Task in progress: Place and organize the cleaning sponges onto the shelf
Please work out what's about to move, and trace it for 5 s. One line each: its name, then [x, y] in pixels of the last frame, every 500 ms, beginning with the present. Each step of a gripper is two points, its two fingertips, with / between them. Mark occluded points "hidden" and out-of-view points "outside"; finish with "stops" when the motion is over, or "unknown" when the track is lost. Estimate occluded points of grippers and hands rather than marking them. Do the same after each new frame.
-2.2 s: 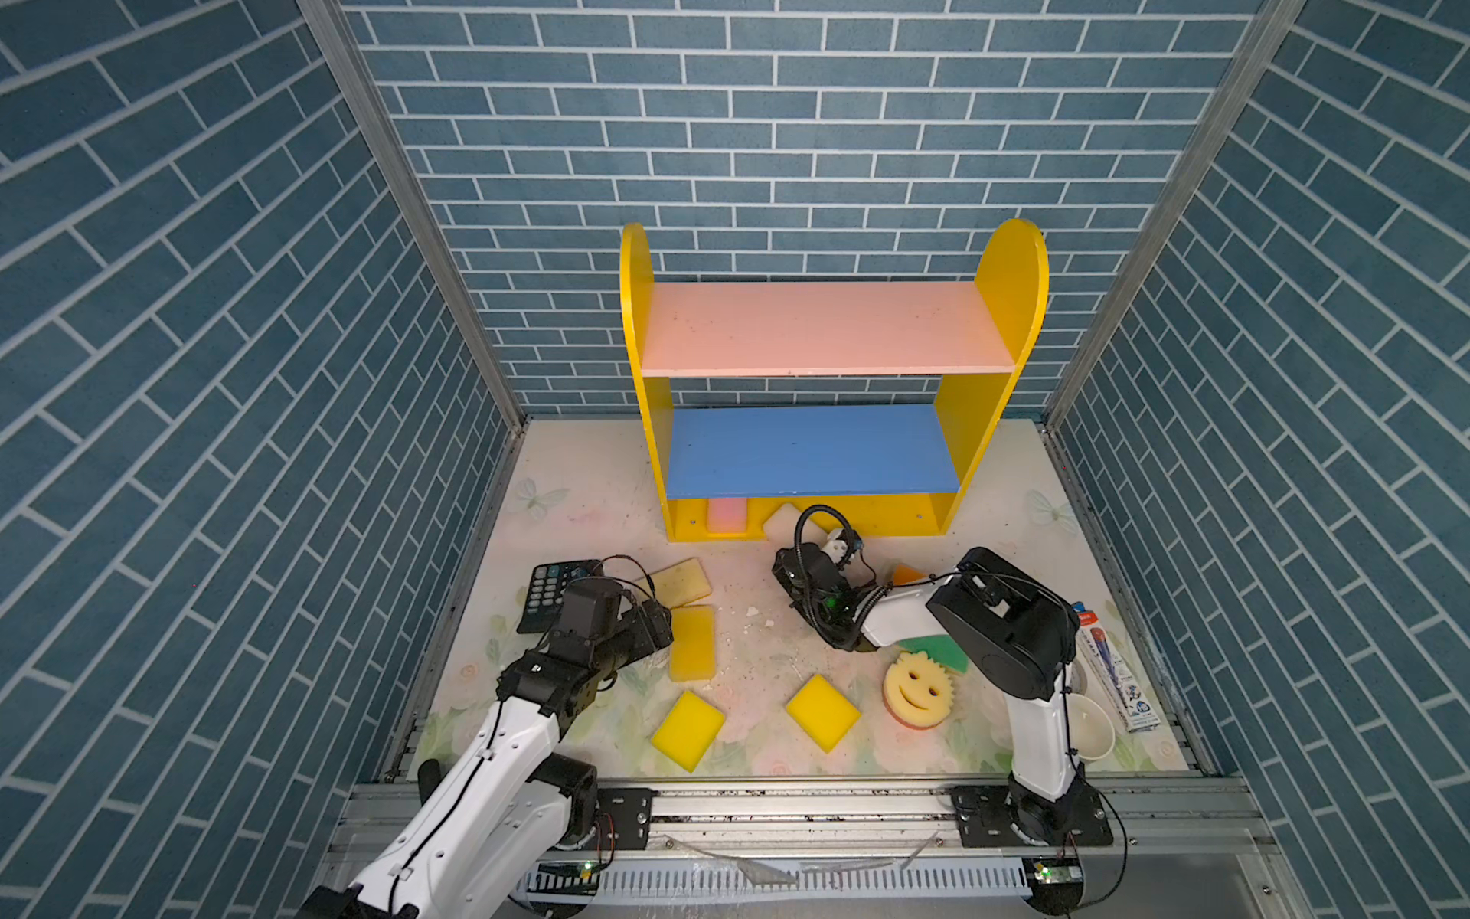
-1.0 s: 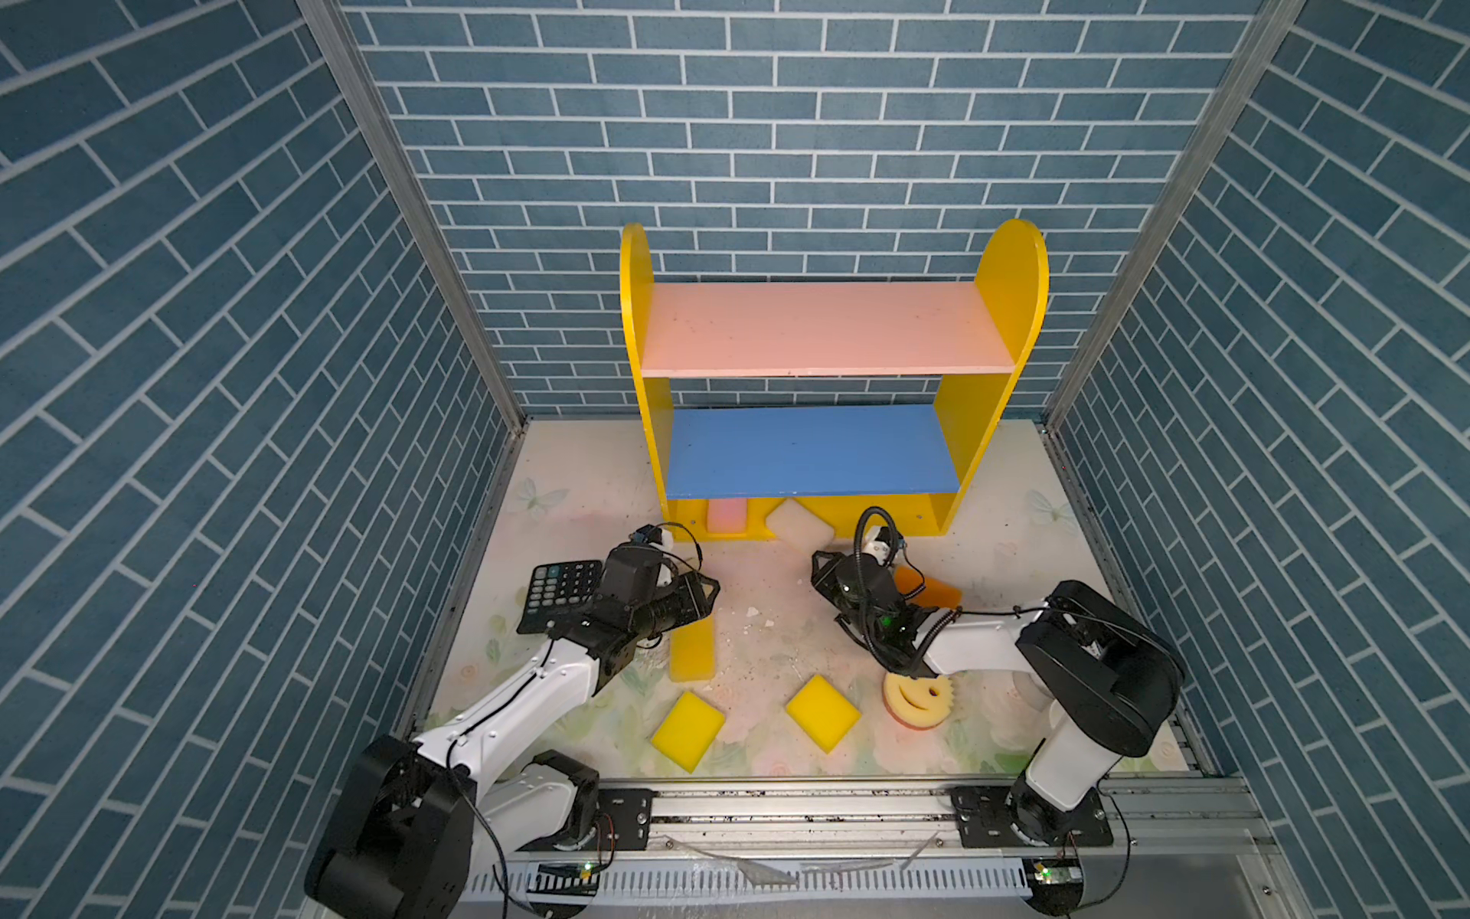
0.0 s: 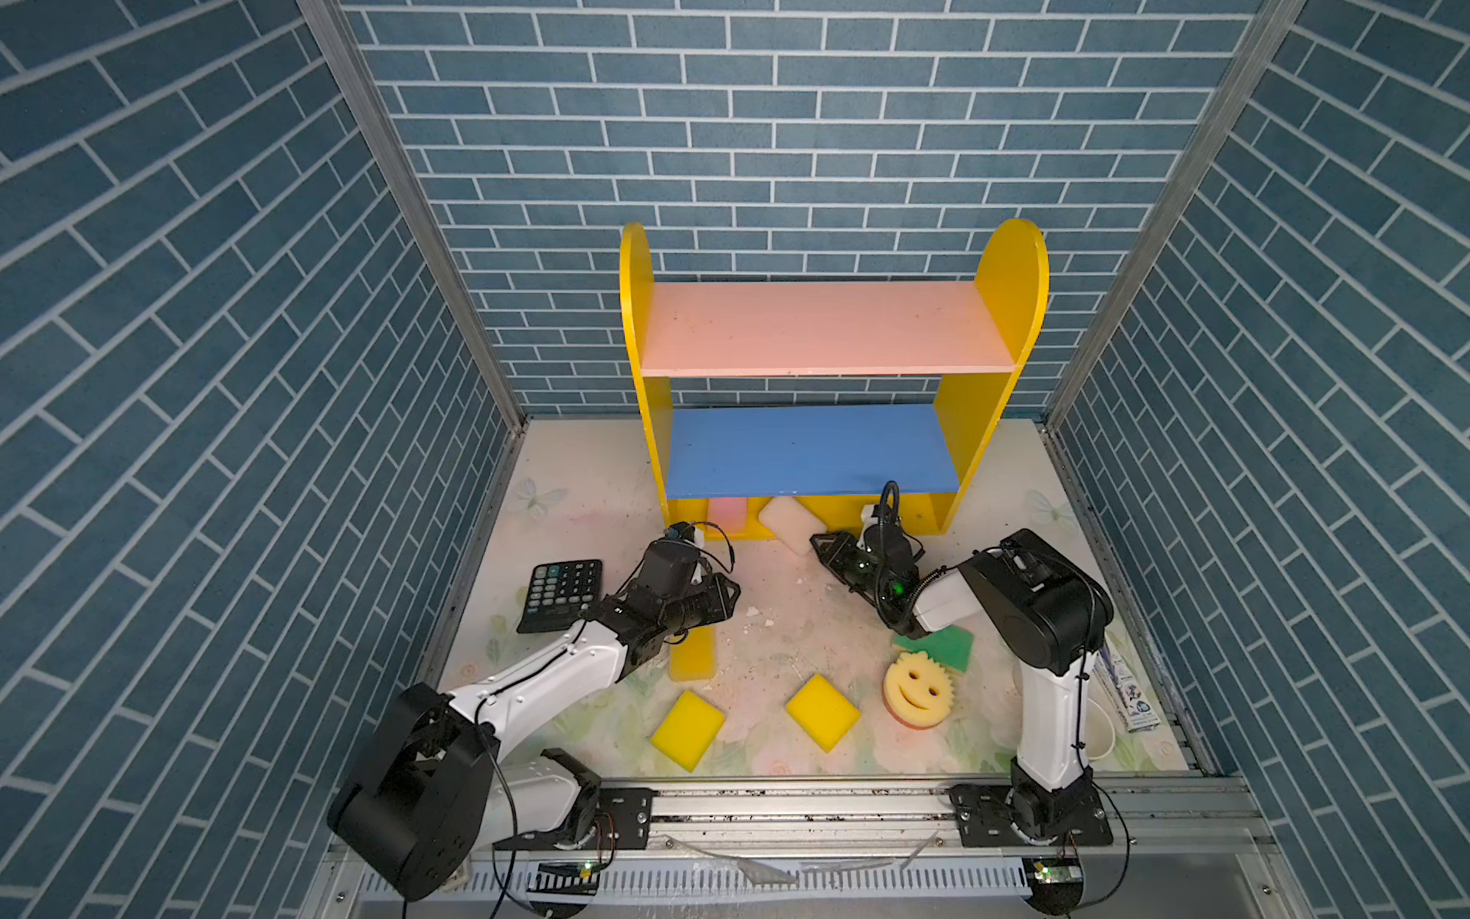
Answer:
robot's left gripper: [723, 593]/[740, 589] [712, 594]/[730, 590] [692, 604]/[711, 601] [680, 609]/[701, 606] [677, 612]/[698, 608] [663, 620]/[685, 616] [657, 628]/[679, 623] [659, 630]/[681, 625] [663, 631]/[685, 626] [666, 628]/[691, 622] [669, 625]/[695, 618]
robot's right gripper: [812, 539]/[819, 547] [820, 553]/[820, 553] [820, 553]/[820, 553] [812, 527]/[816, 536] [821, 550]/[821, 550] [808, 557]/[808, 557] [786, 540]/[786, 540] [788, 537]/[788, 537] [787, 535]/[787, 535] [824, 567]/[824, 567] [830, 568]/[830, 568]

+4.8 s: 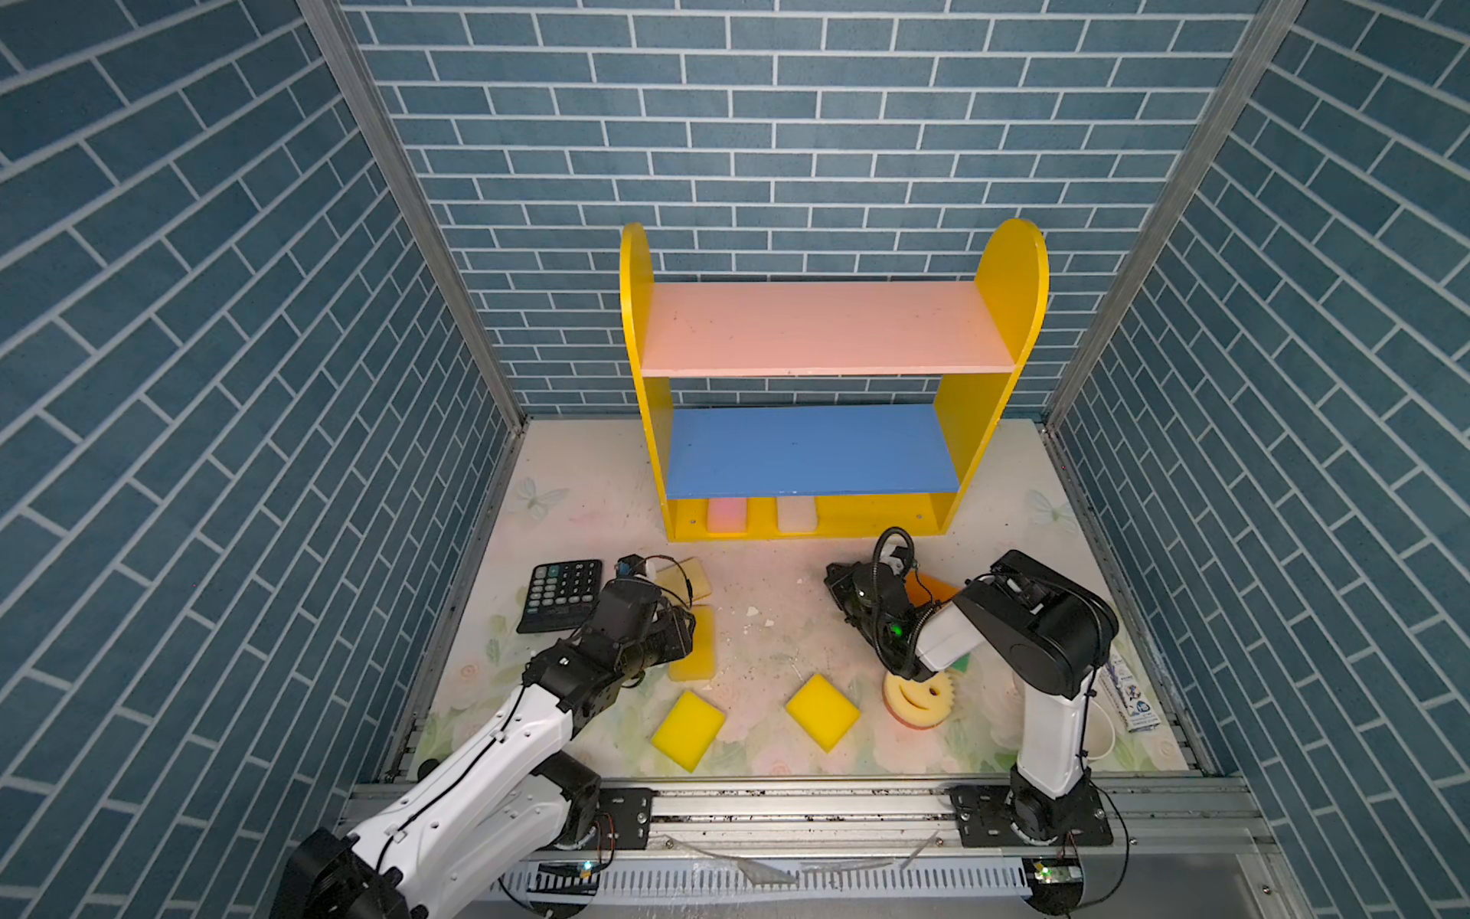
robot's right gripper: [832, 568]/[832, 568] [829, 568]/[829, 568] [828, 568]/[828, 568] [817, 560]/[817, 560] [798, 541]/[798, 541] [796, 536]/[796, 536] [795, 534]/[795, 535] [794, 533]/[794, 533] [790, 528]/[790, 528] [813, 551]/[813, 551] [820, 579]/[820, 580]

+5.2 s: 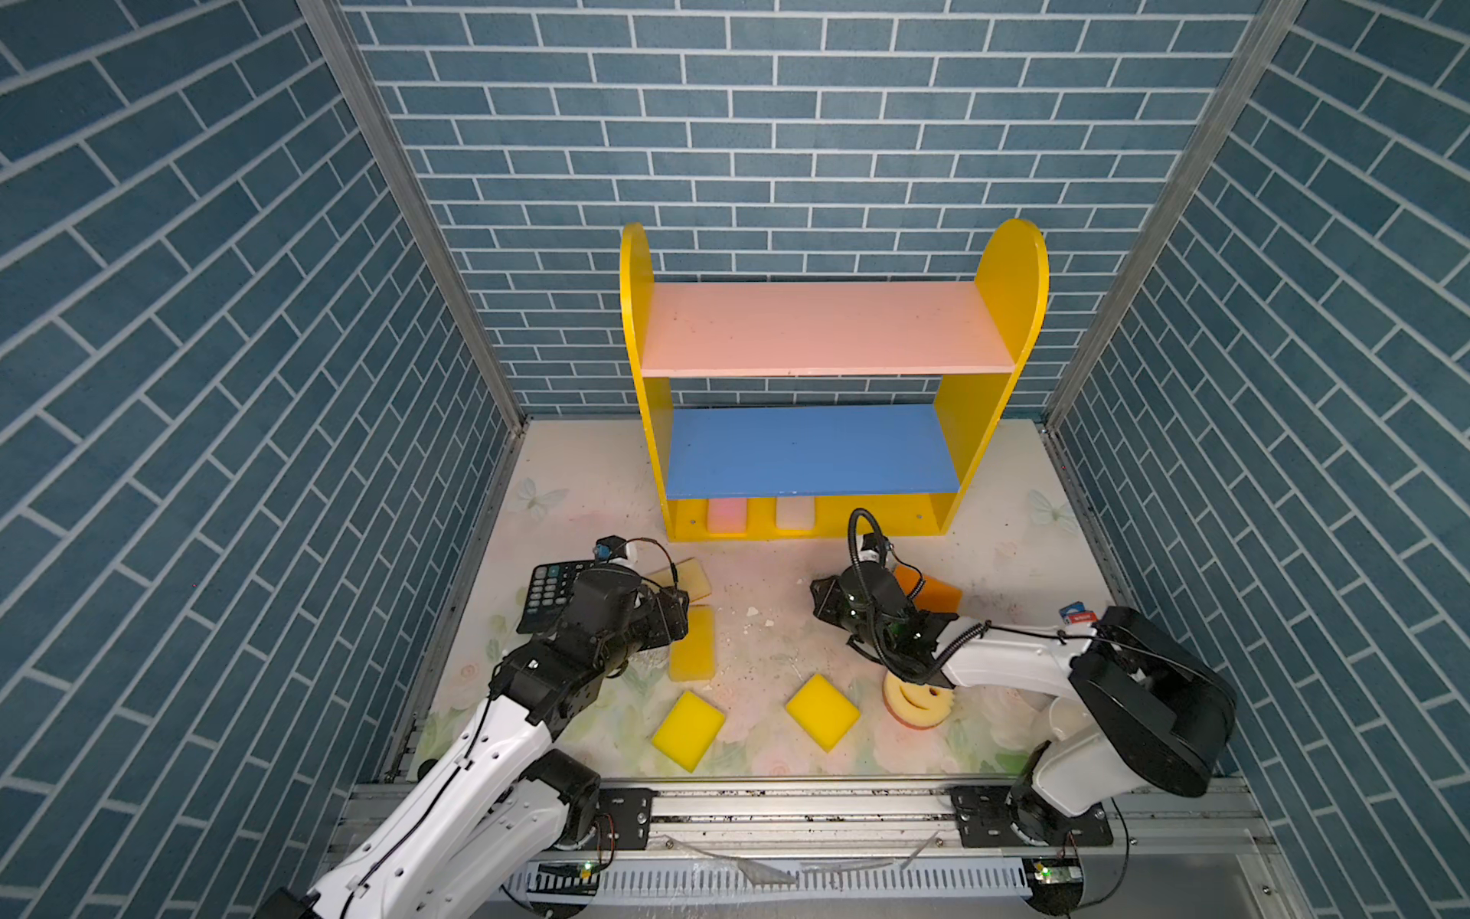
yellow square sponge: [822, 710] [822, 710] [825, 704] [841, 657] [853, 569] [848, 524] [857, 521] [857, 520] [858, 521] [858, 522] [850, 529]
robot's left gripper: [642, 607]/[687, 596] [630, 602]/[682, 588] [640, 603]/[691, 590] [646, 598]/[697, 585] [634, 600]/[686, 585] [613, 613]/[668, 596] stops
robot's right gripper: [813, 585]/[819, 588] [817, 650]/[846, 645] [821, 711]/[843, 701] [864, 646]/[864, 646] [861, 558]/[861, 558] [865, 526]/[865, 526] [873, 520]/[873, 520] [869, 517]/[883, 521] [872, 510]/[890, 515] [860, 545]/[883, 556] [858, 526]/[874, 541]

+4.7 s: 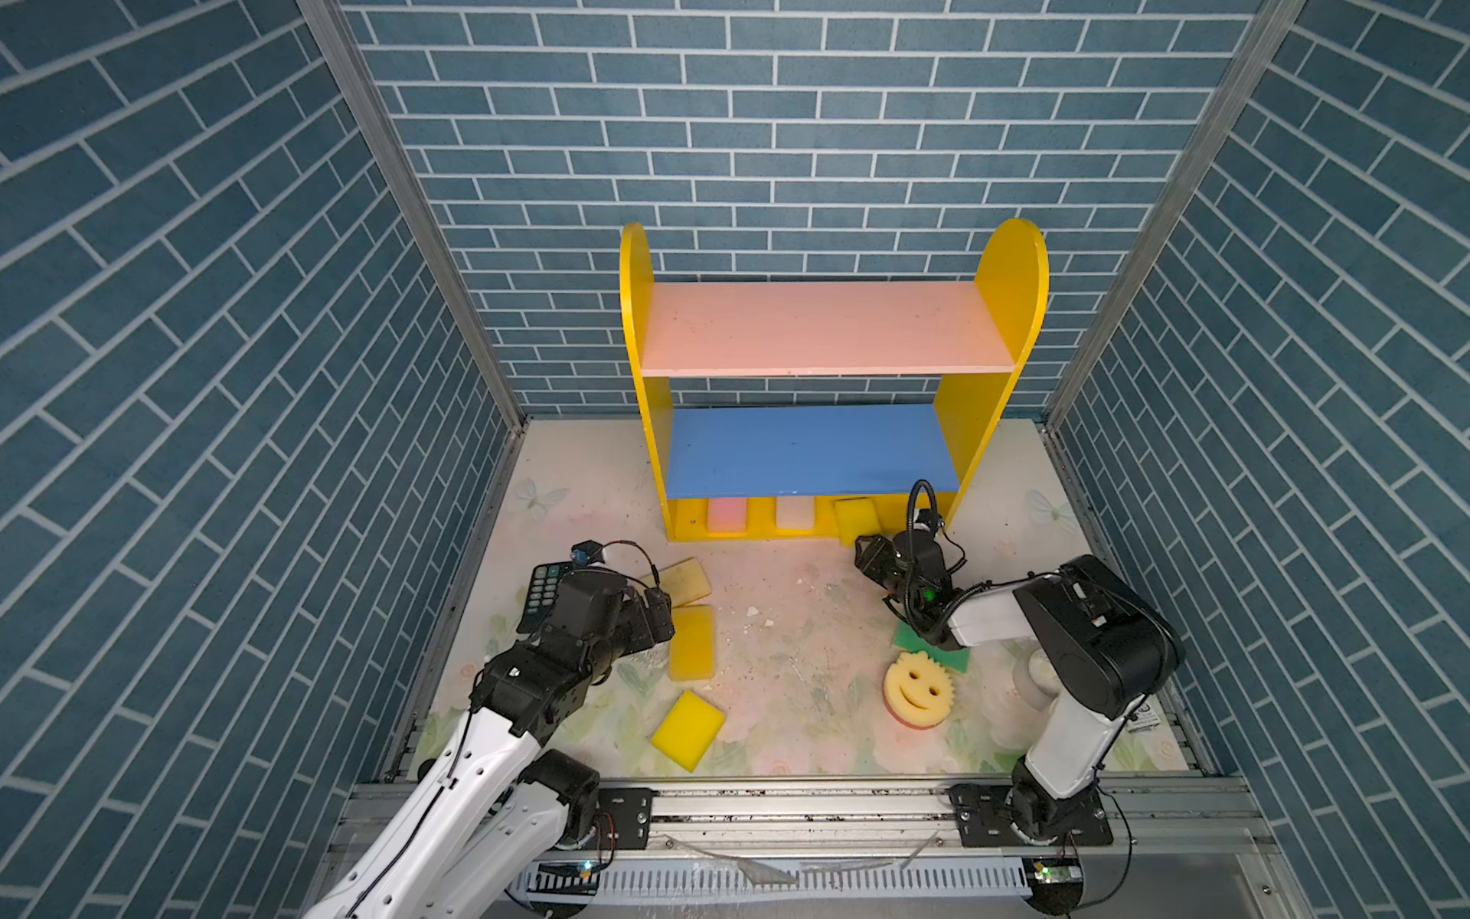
yellow square sponge: [857, 522] [845, 535] [834, 548] [814, 570] [783, 606] [765, 627] stops
orange sponge: hidden hidden hidden [923, 593] [923, 593] [923, 593] [921, 588] [914, 581] [907, 579] [900, 577] [880, 574]
robot's right gripper: [860, 540]/[879, 554] [862, 528]/[868, 535] [874, 543]/[875, 543] [821, 599]/[821, 599] [802, 612]/[822, 615] [945, 586]/[968, 603] [950, 613]/[970, 630] [934, 597]/[954, 614] [922, 588]/[944, 606] [919, 585]/[934, 597] [906, 584]/[906, 585]

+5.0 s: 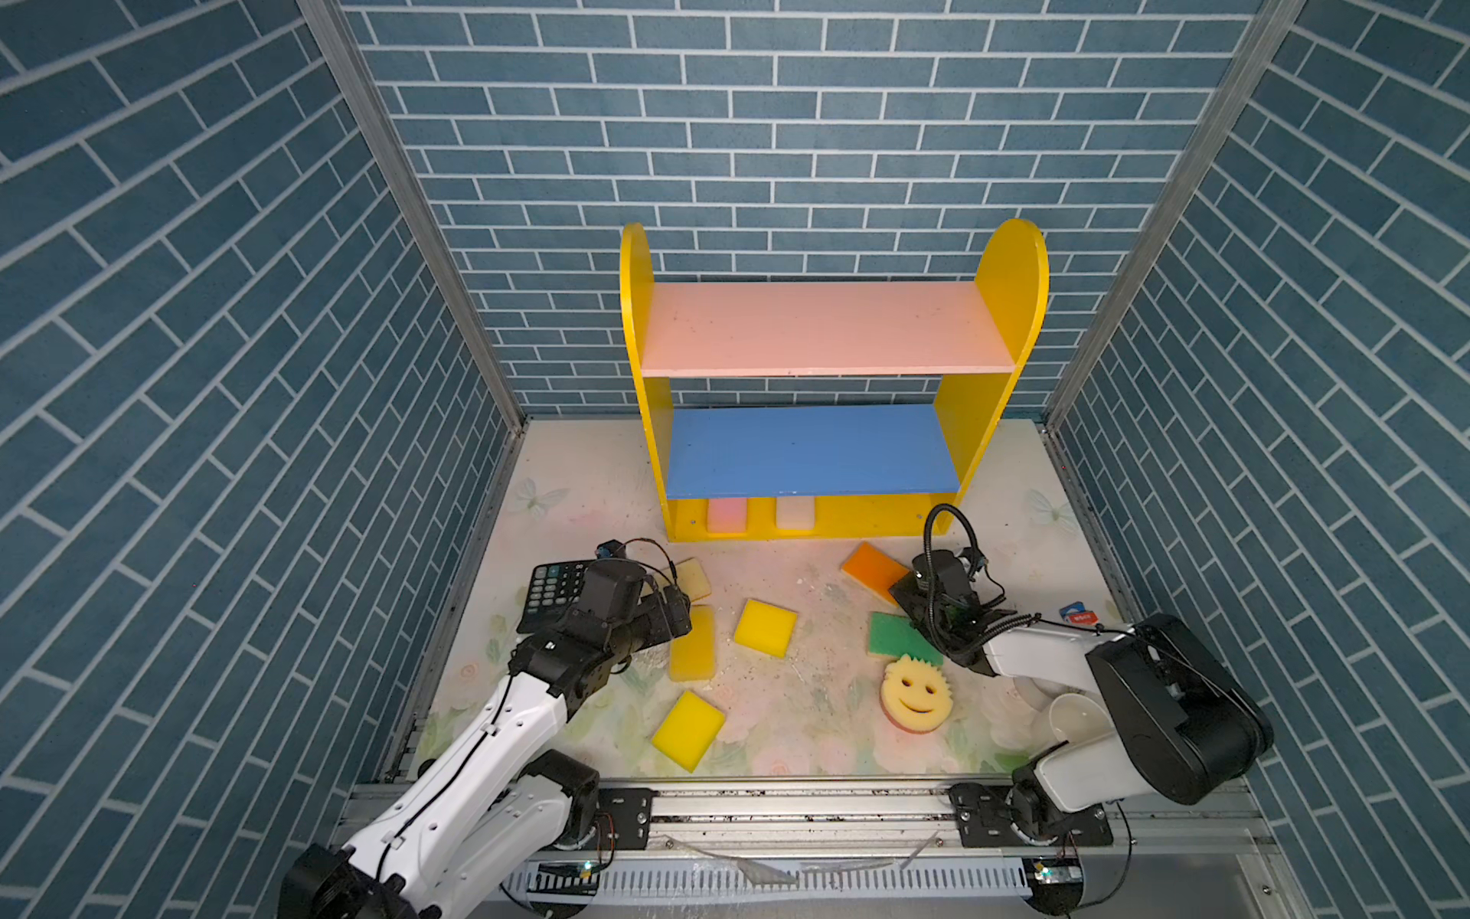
orange sponge: [880, 574] [889, 551] [882, 527] [874, 516] [873, 515] [873, 515] [871, 512] stops
robot's right gripper: [906, 584]/[906, 585] [913, 567]/[913, 568] [903, 547]/[903, 548] [893, 527]/[894, 537] [898, 548]/[901, 569] [900, 567]/[900, 567] [888, 556]/[888, 556] [868, 538]/[868, 538] stops

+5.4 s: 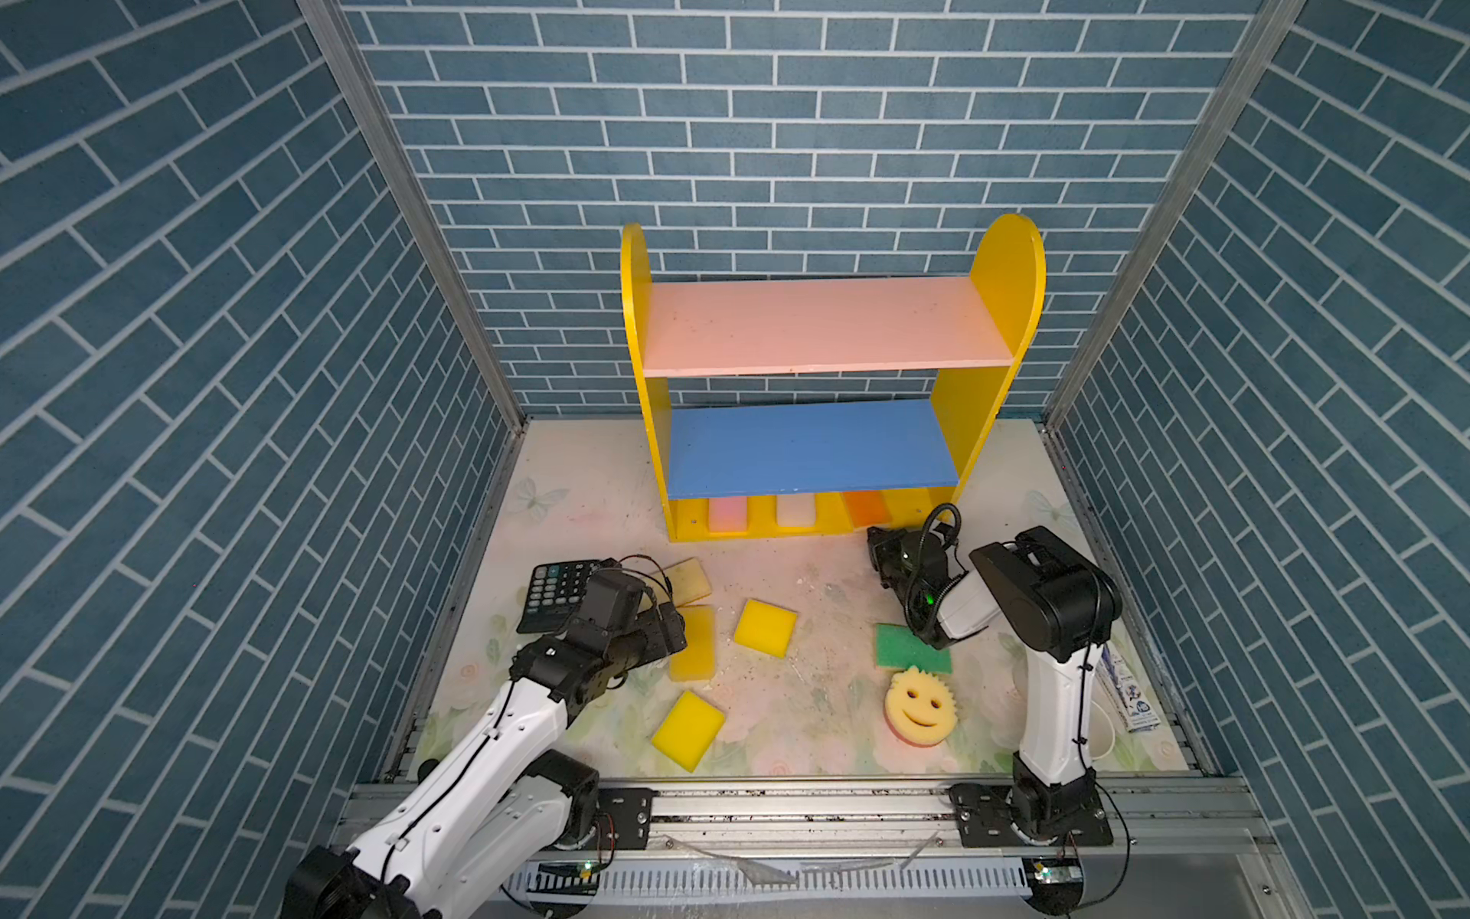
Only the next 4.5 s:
robot's right gripper: [868, 536]/[868, 537] [849, 536]/[849, 536] [851, 535]/[851, 535] [861, 541]/[861, 541] [864, 537]/[864, 537] [865, 530]/[865, 530] [863, 521]/[863, 522] [865, 529]/[865, 529] [885, 532]/[885, 532] [924, 582]/[952, 597]

